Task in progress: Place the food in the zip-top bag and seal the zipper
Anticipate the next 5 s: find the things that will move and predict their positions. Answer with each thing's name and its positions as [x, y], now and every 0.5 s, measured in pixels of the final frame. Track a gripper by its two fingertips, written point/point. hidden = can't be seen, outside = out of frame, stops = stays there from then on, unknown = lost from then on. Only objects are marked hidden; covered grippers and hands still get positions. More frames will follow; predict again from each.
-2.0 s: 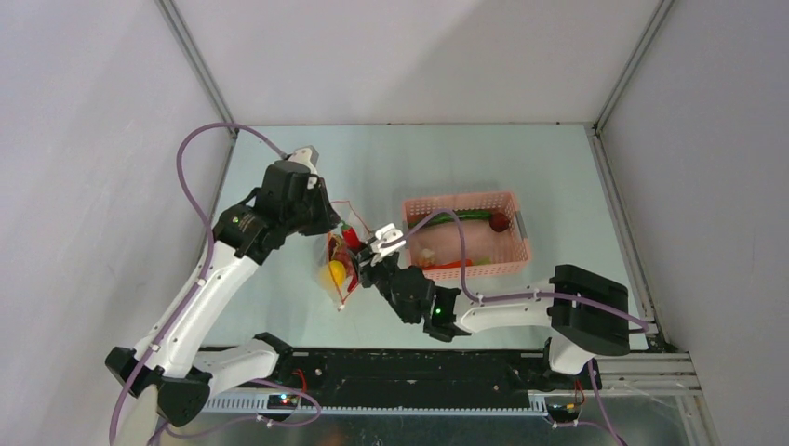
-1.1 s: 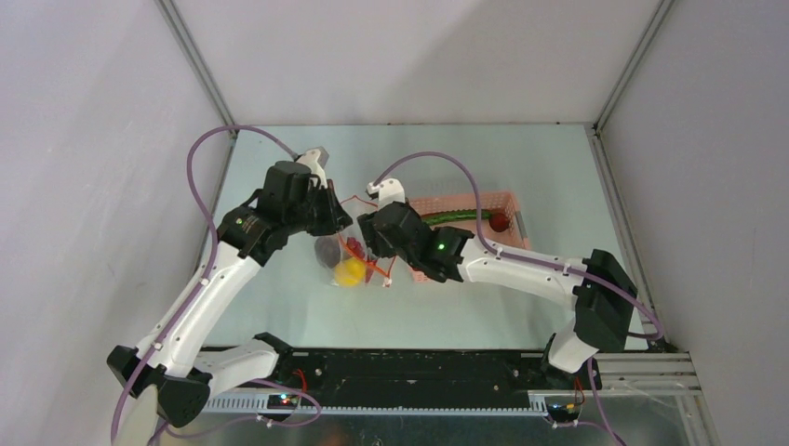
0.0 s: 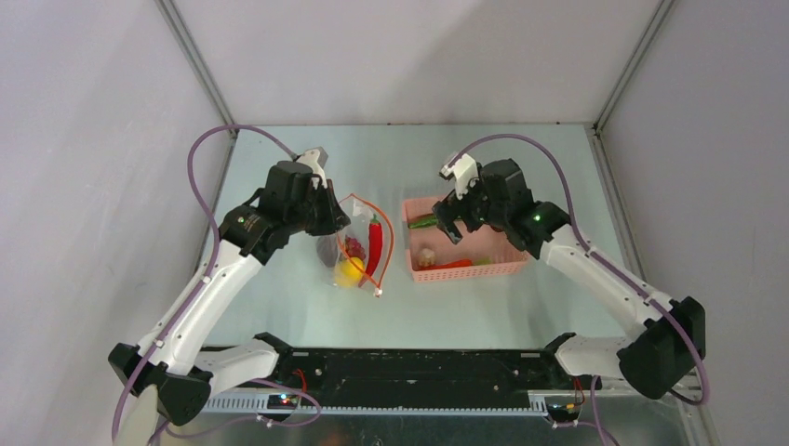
dark red round fruit: hidden [499, 222] [499, 222] [499, 223] [498, 224] [498, 224] [498, 225] [502, 240] [505, 248] [507, 256] [504, 259]
right gripper: [456, 241]/[436, 211] [466, 248]/[445, 223] [458, 251]/[434, 228] [460, 257]/[433, 233] [459, 254]/[431, 233] [453, 241]/[424, 220] [452, 244]/[424, 225] [451, 249]/[426, 231] [450, 243]/[432, 228] [449, 237]/[438, 225] [450, 225]/[443, 211]

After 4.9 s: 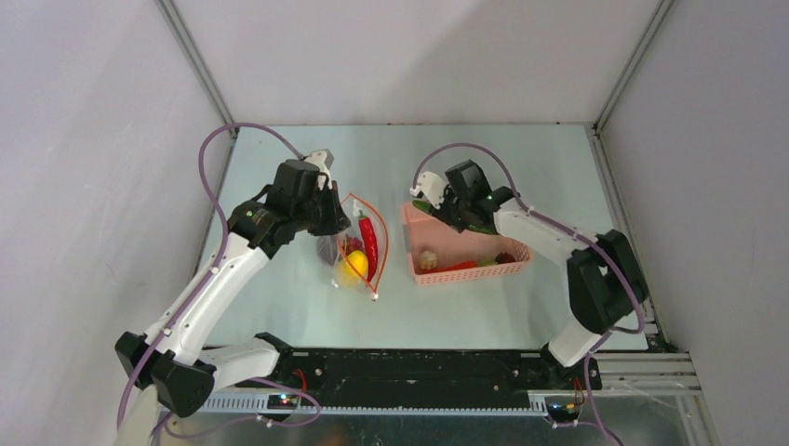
red chili pepper: [369, 245] [369, 245] [369, 245] [368, 247] [367, 248] hidden hidden hidden hidden [355, 261] [355, 261]
green cucumber: [455, 219] [442, 212] [368, 214] [363, 224] [357, 240] [355, 249] stops
yellow lemon: [353, 267] [353, 267] [353, 267] [351, 269] [349, 273] [349, 280] [351, 280] [353, 283] stops
right gripper: [452, 225]/[445, 212] [440, 223]/[438, 207] [371, 234]/[359, 217] [366, 241]/[354, 226] [367, 261]/[354, 247] [361, 265]/[353, 246] [361, 259]/[348, 236] [378, 250]/[361, 221] [430, 229]/[411, 205] [480, 229]/[452, 208] [496, 237]/[463, 228]

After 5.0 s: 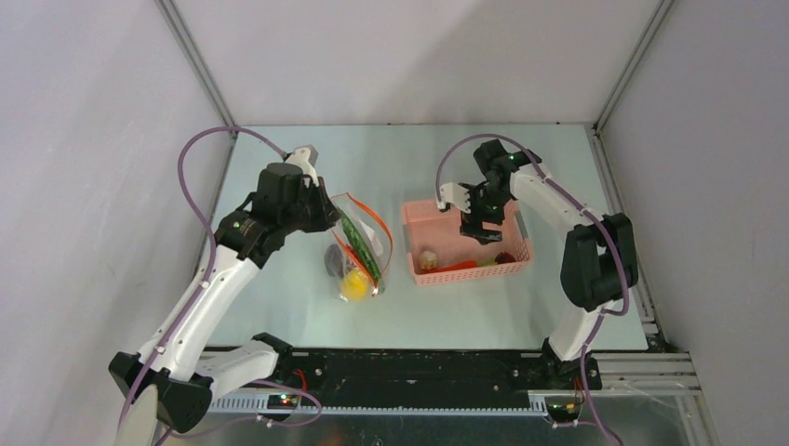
orange carrot with green top: [465, 265] [465, 265] [465, 265] [464, 265] [454, 265] [447, 253] [441, 255] [452, 246] [464, 239] [449, 220] [410, 219]
beige garlic bulb: [427, 260] [427, 260] [427, 260] [427, 260] [426, 255] [418, 243] [416, 245] [412, 233] [411, 228] [413, 227] hidden
right gripper: [498, 238]/[464, 230] [501, 249]/[466, 244] [503, 255]/[470, 252] [499, 257]/[467, 255] [493, 259]/[464, 257] [481, 252]/[461, 246] [471, 256]/[454, 248] [480, 244]/[465, 237] [489, 236]/[476, 228] [482, 226]/[476, 214] [438, 239]/[440, 222]

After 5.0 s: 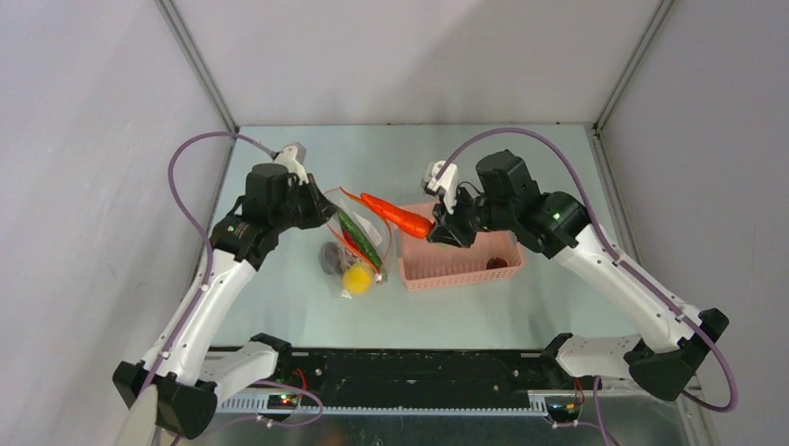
orange carrot with green top: [406, 219] [389, 226] [373, 233] [361, 240] [362, 243] [359, 251] stops
right gripper: [434, 240]/[436, 223] [410, 243]/[415, 229] [387, 246]/[394, 235] [365, 245]/[375, 237] [366, 248]/[367, 231] [366, 257]/[351, 225] [406, 242]/[387, 220] [447, 227]/[426, 216] [428, 231]/[414, 222] [419, 234]/[409, 223] [416, 235]/[408, 226]

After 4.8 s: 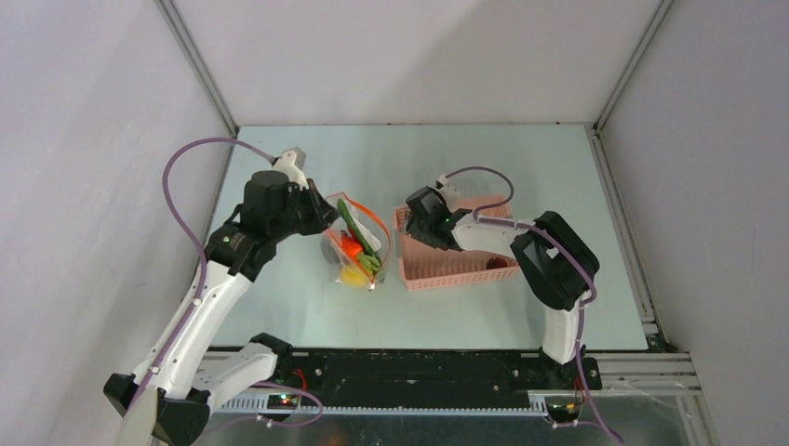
beige garlic bulb: hidden hidden [369, 207] [363, 217] [365, 236] [376, 248] stops
dark red round fruit: [496, 264] [496, 264] hidden hidden hidden hidden [496, 264] [496, 264] [489, 264] [481, 264] [478, 264]
right gripper: [415, 237]/[407, 227] [418, 233]/[410, 224] [385, 226]/[381, 215] [365, 233]/[359, 222] [361, 251]/[350, 237] [380, 260]/[364, 238] [456, 248]/[434, 237] [489, 251]/[459, 246] [497, 257]/[460, 254] [497, 262]/[458, 258] [493, 264]/[463, 262]

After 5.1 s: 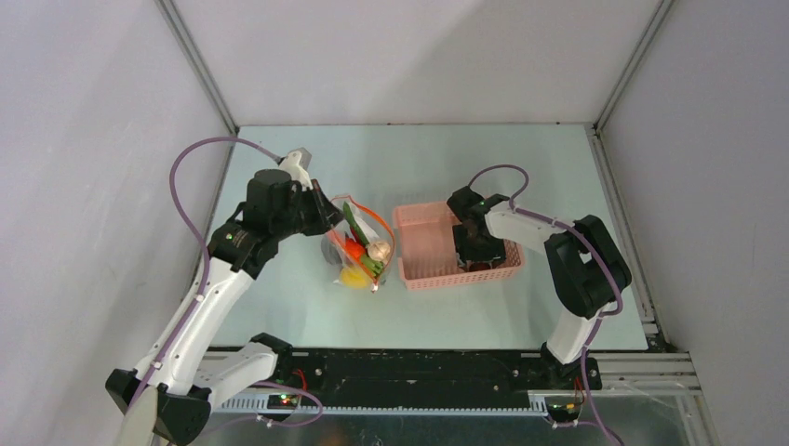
clear zip-top bag with orange zipper: [357, 243] [357, 243] [357, 243] [357, 243] [356, 243] [357, 245] [353, 244] [344, 243] [331, 243] [322, 245] [319, 248]
green cucumber: [359, 234] [359, 234] [359, 234] [359, 234] [359, 235] [359, 238] [357, 237] [346, 233] [332, 234] [324, 239] [323, 242]
orange carrot with green top: [360, 254] [360, 254] [360, 254] [360, 254] [361, 254] [359, 261] [359, 258] [345, 251] [324, 249] [311, 250] [308, 252]
beige garlic bulb: [380, 250] [380, 250] [380, 250] [380, 250] [379, 248] [375, 252] [376, 250] [364, 245] [349, 236] [341, 233] [340, 237]
dark red round fruit: [478, 264] [476, 255] hidden hidden hidden hidden [354, 245] [341, 246] [324, 253] [314, 259] [312, 261]
yellow lemon: [355, 276] [355, 276] [355, 276] [355, 276] [356, 275] [353, 277] [354, 276] [350, 273] [342, 271] [337, 272] [332, 277]
dark purple oval fruit: [333, 249] [333, 249] [333, 249] [333, 249] [331, 250] [335, 251] [329, 251] [325, 253] [310, 261] [300, 267] [296, 269]
left gripper: [341, 219]/[344, 214] [341, 219]/[344, 214] [341, 219]/[344, 214] [342, 219]/[345, 214] [342, 220]/[344, 215] [339, 221]/[341, 216] [336, 221]/[339, 216] [319, 225]/[321, 220] [306, 228]/[309, 223] [302, 229]/[304, 224] [300, 230]/[302, 225]
right gripper: [493, 264]/[464, 262] [488, 252]/[465, 252] [453, 241]/[437, 230] [390, 240]/[375, 226] [360, 241]/[349, 227] [350, 253]/[341, 236] [352, 256]/[336, 225] [378, 291]/[359, 266] [386, 311]/[363, 290] [375, 309]/[352, 286] [370, 301]/[348, 278]

